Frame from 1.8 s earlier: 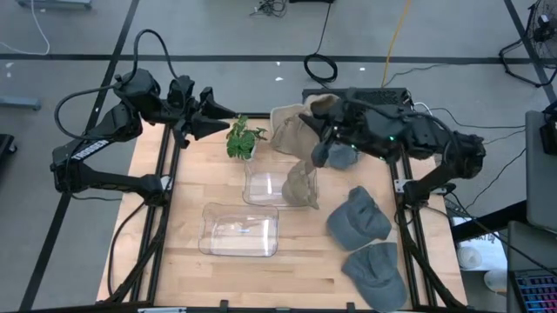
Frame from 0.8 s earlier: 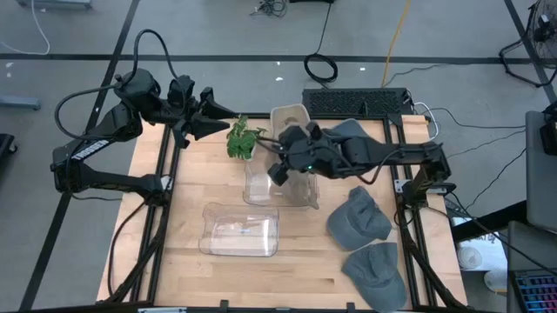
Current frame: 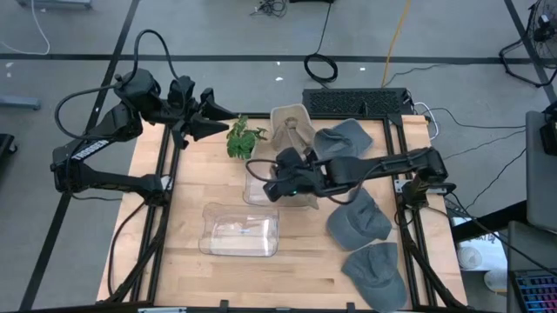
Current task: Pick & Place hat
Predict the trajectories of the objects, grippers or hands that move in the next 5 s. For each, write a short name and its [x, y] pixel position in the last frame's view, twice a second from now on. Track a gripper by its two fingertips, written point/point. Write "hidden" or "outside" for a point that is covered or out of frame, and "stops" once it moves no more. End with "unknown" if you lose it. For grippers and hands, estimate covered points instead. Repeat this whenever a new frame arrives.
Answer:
robot's left gripper: [234, 116]/[228, 126] [234, 118]/[227, 128] [233, 124]/[224, 134] [233, 122]/[224, 132] [233, 120]/[225, 130] [235, 110]/[230, 118] [248, 91]/[250, 94] [260, 77]/[265, 78] [264, 77]/[270, 75] [265, 81]/[273, 79] [265, 89]/[276, 88]
robot's right gripper: [275, 166]/[275, 165] [279, 171]/[281, 169] [273, 176]/[280, 168] [276, 169]/[285, 158] [288, 149]/[295, 137] [299, 144]/[303, 129] [314, 137]/[318, 121] [326, 132]/[330, 116] [321, 133]/[325, 117] [321, 130]/[326, 113] [322, 129]/[327, 113]

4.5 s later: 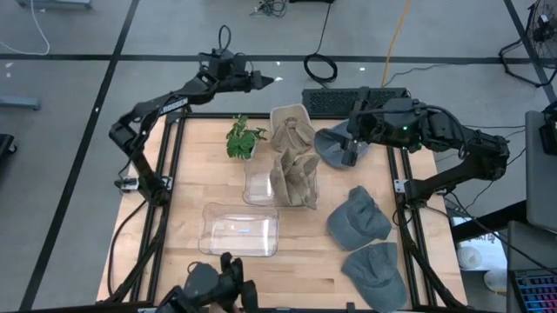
beige baseball cap: [292, 130] [292, 130] [292, 130] [292, 130] [292, 129] [292, 129] [289, 115] [282, 93] [275, 71] [279, 89] [274, 121]
robot's left gripper: [265, 81]/[273, 79] [265, 89]/[276, 88] [266, 105]/[278, 104] [267, 116]/[280, 115] [272, 119]/[285, 117] [276, 120]/[280, 119] [279, 113]/[279, 112] [271, 79]/[271, 79] [256, 61]/[256, 61] [259, 76]/[259, 76] [252, 102]/[252, 103]
robot's right gripper: [321, 130]/[326, 113] [322, 129]/[327, 113] [322, 129]/[327, 113] [322, 132]/[326, 115] [323, 132]/[327, 116] [323, 132]/[327, 116] [322, 132]/[327, 116] [321, 133]/[326, 119] [318, 127]/[323, 114] [317, 126]/[323, 116] [330, 133]/[334, 124]

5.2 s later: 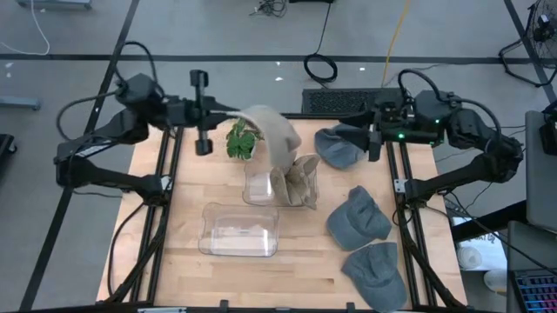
beige baseball cap: [272, 135] [231, 152] [218, 162] [238, 155] [245, 147] [257, 135] [361, 152] [360, 154] [323, 148] [295, 150] [283, 157]
robot's left gripper: [239, 112]/[239, 113] [197, 122]/[197, 123] [184, 134]/[184, 135] [206, 128]/[206, 128] [209, 122]/[209, 123] [218, 103]/[218, 112] [236, 87]/[233, 103] [240, 90]/[232, 105] [241, 92]/[231, 97] [222, 90]/[217, 94] [200, 105]/[198, 111]
robot's right gripper: [335, 133]/[338, 121] [315, 136]/[316, 121] [296, 137]/[287, 136] [293, 135]/[279, 141] [293, 135]/[287, 137] [309, 133]/[309, 133] [345, 137]/[345, 137] [359, 143]/[359, 143] [328, 129]/[327, 129] [288, 132]/[288, 132] [266, 145]/[266, 144]

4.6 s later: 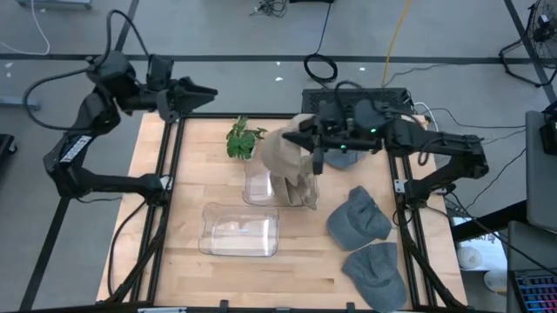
beige baseball cap: [290, 150] [282, 159] [274, 167] [269, 172] [267, 174] stops
robot's left gripper: [217, 92]/[213, 96] [198, 110]/[196, 116] [183, 120]/[185, 126] [173, 126]/[177, 133] [172, 127]/[176, 134] [171, 126]/[176, 133] [171, 126]/[176, 133] [171, 126]/[176, 133] [175, 125]/[180, 131] [185, 124]/[191, 130] [196, 116]/[198, 122]
robot's right gripper: [283, 134]/[283, 134] [264, 149]/[264, 148] [259, 160]/[259, 159] [256, 166]/[256, 165] [254, 175]/[254, 175] [257, 176]/[257, 176] [258, 175]/[260, 171] [260, 172]/[266, 159] [266, 154]/[271, 140] [286, 140]/[291, 122] [331, 130]/[333, 109]

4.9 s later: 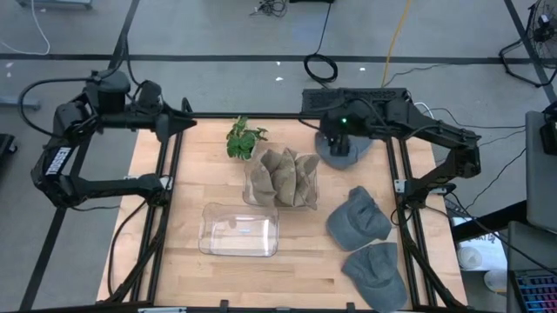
blue-grey baseball cap: [342, 143] [342, 143] [342, 143] [342, 141] [341, 139] [340, 136] [349, 107] [359, 78] [347, 81] [330, 93] [309, 112]
robot's left gripper: [193, 117]/[197, 122] [204, 118]/[203, 125] [209, 120]/[210, 126] [210, 120]/[210, 125] [209, 117]/[211, 122] [209, 117]/[211, 121] [210, 114]/[211, 122] [211, 103]/[211, 112] [211, 102]/[210, 112] [210, 100]/[205, 114] [209, 103]/[203, 116]
robot's right gripper: [325, 132]/[328, 111] [351, 135]/[351, 116] [367, 154]/[363, 138] [363, 159]/[357, 144] [361, 151]/[356, 138] [361, 140]/[361, 140] [369, 117]/[369, 117] [367, 91]/[367, 91] [342, 88]/[342, 88] [324, 106]/[324, 106] [316, 133]/[316, 133]

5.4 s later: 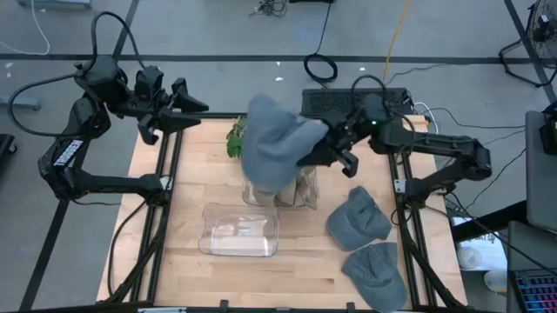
blue-grey baseball cap: [280, 143] [259, 156] [260, 175] [261, 193] [262, 208] [260, 212] [258, 216] [258, 217] [256, 214] [260, 196] [265, 153]
robot's left gripper: [208, 108]/[200, 120] [209, 120]/[200, 125] [215, 117]/[205, 120] [237, 136]/[231, 133] [257, 162]/[250, 158] [265, 178]/[261, 175] [261, 197]/[258, 195] [262, 196]/[261, 195] [260, 188]/[260, 188] [251, 175]/[250, 175] [232, 138]/[231, 138]
robot's right gripper: [296, 162]/[296, 162] [279, 176]/[279, 176] [292, 187]/[292, 187] [294, 211]/[294, 211] [291, 215]/[291, 215] [291, 226]/[291, 226] [290, 224]/[290, 224] [290, 221]/[290, 221] [290, 221]/[290, 221] [290, 201]/[287, 200] [309, 155]/[302, 153]

